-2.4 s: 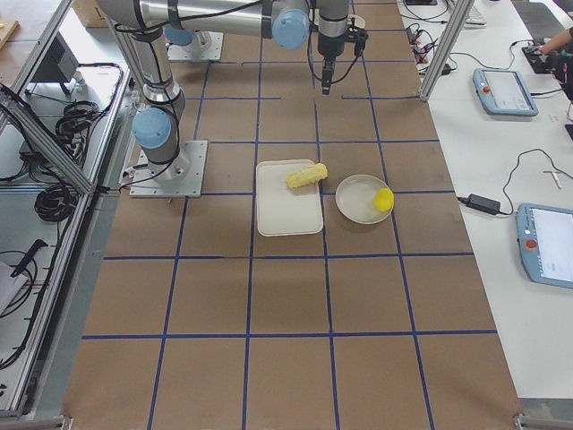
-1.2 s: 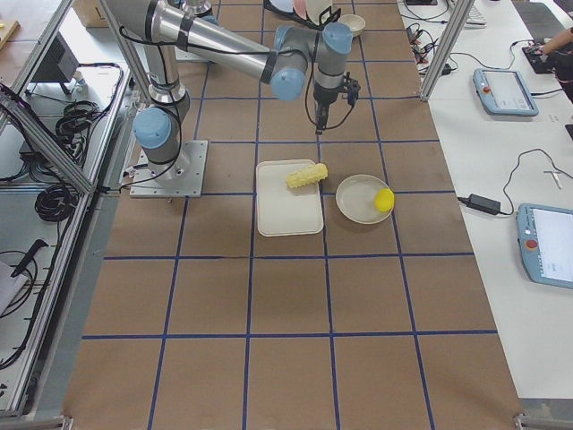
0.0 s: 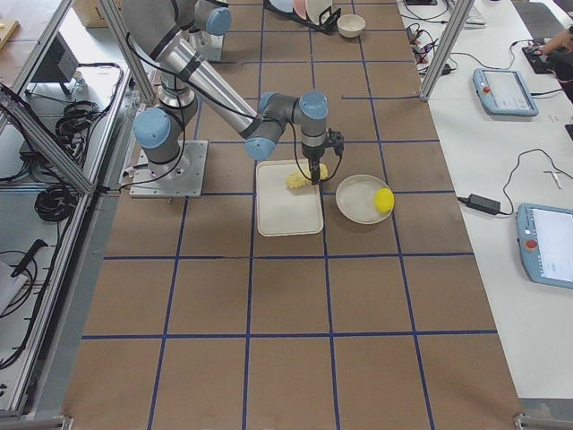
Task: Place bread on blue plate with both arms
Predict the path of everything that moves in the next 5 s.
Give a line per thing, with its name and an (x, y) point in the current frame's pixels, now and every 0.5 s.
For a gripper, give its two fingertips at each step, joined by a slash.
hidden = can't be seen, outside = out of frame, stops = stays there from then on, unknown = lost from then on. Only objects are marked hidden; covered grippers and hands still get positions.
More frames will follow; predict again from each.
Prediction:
yellow bread: (306, 176) (302, 175) (298, 174) (297, 166) (301, 143) (315, 100) (316, 89) (316, 86) (316, 86) (316, 86) (320, 76)
blue plate: (281, 2) (281, 2) (281, 2) (281, 2) hidden hidden hidden (291, 41) (300, 69) (309, 95) (312, 92)
right gripper: (315, 184)/(314, 176) (308, 181)/(308, 174) (301, 178)/(301, 172) (298, 170)/(299, 164) (306, 146)/(306, 141) (317, 104)/(319, 98) (318, 93)/(321, 88) (318, 90)/(320, 84) (317, 90)/(320, 84) (317, 89)/(320, 84) (321, 79)/(324, 74)
left gripper: outside outside outside outside outside outside outside (294, 31)/(294, 27) (302, 57)/(302, 54) (310, 83)/(310, 80) (312, 80)/(312, 76)

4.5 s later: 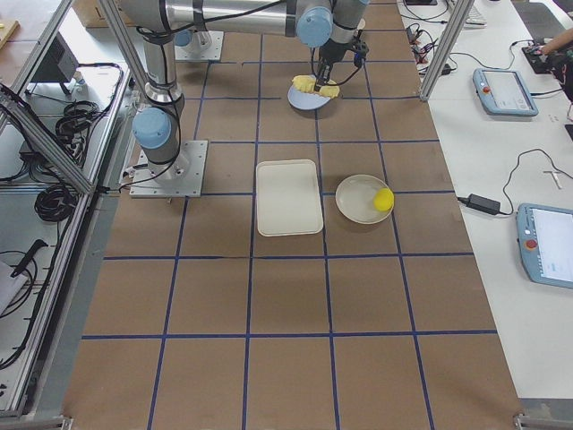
yellow bread: (316, 86) (320, 76) (324, 74) (327, 75) (326, 83) (325, 90) stops
right gripper: (317, 90)/(320, 84) (321, 80)/(324, 74) (324, 77)/(326, 72) (328, 76)/(329, 72) (331, 79)/(332, 74) (334, 83)/(335, 78) (333, 91)/(334, 85) (333, 98)/(334, 92) (330, 102)/(331, 96) (323, 99)/(325, 93) (317, 96)/(319, 90)

